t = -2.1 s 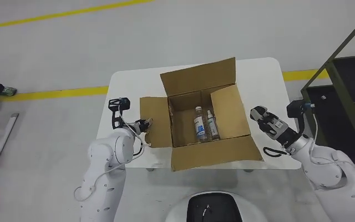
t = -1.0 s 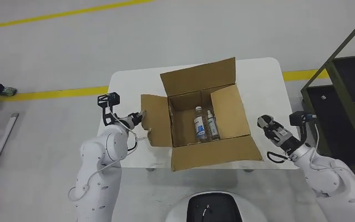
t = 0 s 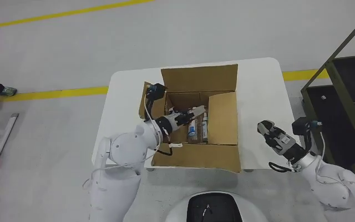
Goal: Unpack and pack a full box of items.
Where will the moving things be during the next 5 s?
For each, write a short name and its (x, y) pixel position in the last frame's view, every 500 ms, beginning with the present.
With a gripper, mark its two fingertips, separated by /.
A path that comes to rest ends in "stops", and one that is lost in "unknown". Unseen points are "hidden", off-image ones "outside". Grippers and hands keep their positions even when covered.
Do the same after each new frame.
cardboard box: (195, 118) (195, 118) (195, 118) (195, 118) (195, 118) (195, 118) (197, 118) (200, 118) (201, 119) (204, 119) (208, 122)
robot's left gripper: (179, 113)/(206, 108) (188, 118)/(214, 113) (200, 131)/(227, 128) (200, 135)/(223, 126) (204, 138)/(224, 125) (208, 132)/(225, 115) (233, 128)/(251, 112) (249, 134)/(274, 121) (247, 138)/(274, 127) (242, 133)/(267, 121) (211, 122)/(229, 104)
robot's right gripper: (257, 123)/(258, 123) (269, 125)/(269, 124) (266, 128)/(266, 128) (250, 135)/(250, 135) (238, 138)/(238, 138) (241, 132)/(243, 131) (282, 111)/(291, 111) (285, 107)/(297, 105) (266, 110)/(273, 109) (265, 115)/(265, 115) (278, 119)/(278, 119)

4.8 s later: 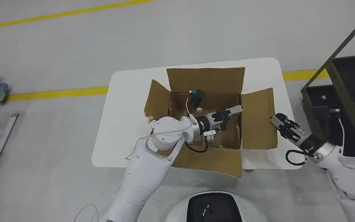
cardboard box: (208, 120) (209, 123) (205, 122) (202, 121) (200, 120) (200, 120) (201, 120) (202, 119) (202, 119) stops
clear water bottle: (199, 127) (199, 129) (195, 129) (191, 129) (190, 129) (190, 129) (190, 128) (190, 128) (191, 127) stops
small spray bottle: (211, 128) (211, 131) (207, 131) (203, 130) (202, 130) (202, 130) (202, 129) (203, 129) (203, 128) stops
round metal flange: (222, 123) (221, 125) (218, 125) (215, 124) (214, 123) (214, 123) (214, 123) (215, 122) (216, 121) stops
robot's left gripper: (223, 124)/(243, 107) (205, 123)/(223, 106) (202, 124)/(223, 110) (199, 124)/(221, 111) (199, 124)/(221, 111) (189, 127)/(218, 124) (184, 125)/(215, 124) (176, 119)/(207, 124) stops
robot's right gripper: (270, 117)/(270, 117) (270, 124)/(270, 124) (262, 119)/(262, 119) (259, 121)/(259, 121) (271, 112)/(288, 104) (277, 113)/(300, 100) (282, 105)/(282, 105) (269, 111)/(269, 110) stops

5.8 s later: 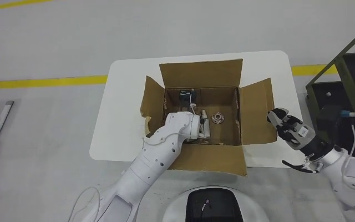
clear water bottle: (193, 124) (191, 124) (189, 124) (185, 124) (183, 124) (183, 123) (183, 106) (183, 89) (184, 81) (185, 80) (183, 78)
robot's left gripper: (176, 116)/(206, 120) (179, 116)/(201, 118) (172, 113)/(196, 116) (169, 117)/(195, 122) (170, 122)/(196, 128) (174, 122)/(190, 125) (177, 106)/(193, 107) (172, 82)/(191, 83) (177, 77)/(196, 79) stops
robot's right gripper: (267, 112)/(267, 112) (267, 112)/(267, 112) (267, 112)/(267, 112) (267, 112)/(267, 112) (267, 112)/(267, 112) (267, 112)/(267, 112) (267, 112)/(267, 112) (267, 107)/(269, 105) (277, 120)/(293, 116) (258, 129)/(267, 127) (267, 121)/(267, 121)

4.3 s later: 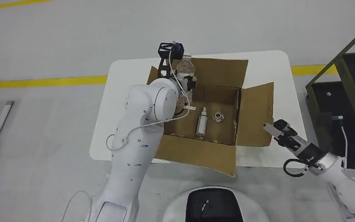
cardboard box: (206, 114) (206, 114) (211, 112) (213, 112) stops
clear water bottle: (185, 80) (185, 80) (180, 75) (155, 70) (133, 73) (126, 98) (129, 111) (133, 125) (141, 139) stops
small spray bottle: (202, 123) (202, 123) (208, 123) (210, 122) stops
robot's left gripper: (177, 77)/(196, 79) (177, 77)/(196, 79) (172, 73)/(192, 75) (148, 70)/(169, 70) (121, 71)/(143, 71) (118, 103)/(137, 105) (118, 103)/(137, 105) (121, 126)/(139, 128) (130, 139)/(147, 140) (131, 139)/(148, 139) (123, 131)/(154, 133)
robot's right gripper: (264, 127)/(275, 125) (262, 126)/(262, 126) (269, 114)/(269, 114) (272, 109)/(274, 108) (287, 98)/(311, 84) (259, 114)/(288, 83) (248, 122)/(276, 89) (248, 122)/(276, 89) (248, 122)/(276, 89) (248, 122)/(276, 89) (245, 123)/(273, 91)

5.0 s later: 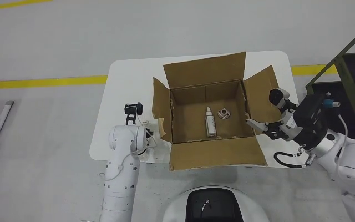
robot's left gripper: (123, 131)/(154, 133) (118, 126)/(151, 127) stops
robot's right gripper: (245, 123)/(273, 91) (219, 120)/(247, 97) (219, 120)/(247, 96) (204, 116)/(230, 98) (202, 118)/(227, 100) (203, 113)/(230, 94) (204, 123)/(226, 101) (200, 128)/(224, 108) (196, 130)/(223, 115) (199, 133)/(220, 122) (204, 125)/(210, 122)

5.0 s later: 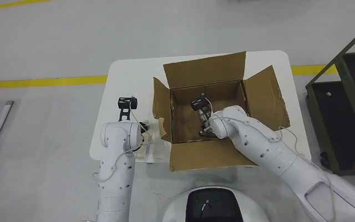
small spray bottle: (206, 122) (220, 92) (235, 62) (250, 54) (325, 88) (308, 107) (292, 126) (275, 145) stops
robot's right gripper: (204, 125)/(210, 122) (209, 87)/(216, 85) (228, 71)/(236, 68) (242, 63)/(251, 60) (315, 96)/(326, 94) (297, 148)/(306, 146) (277, 148)/(285, 146) (271, 146)/(282, 144) (266, 142)/(291, 137) (303, 76)/(311, 75) (225, 103)/(225, 103)

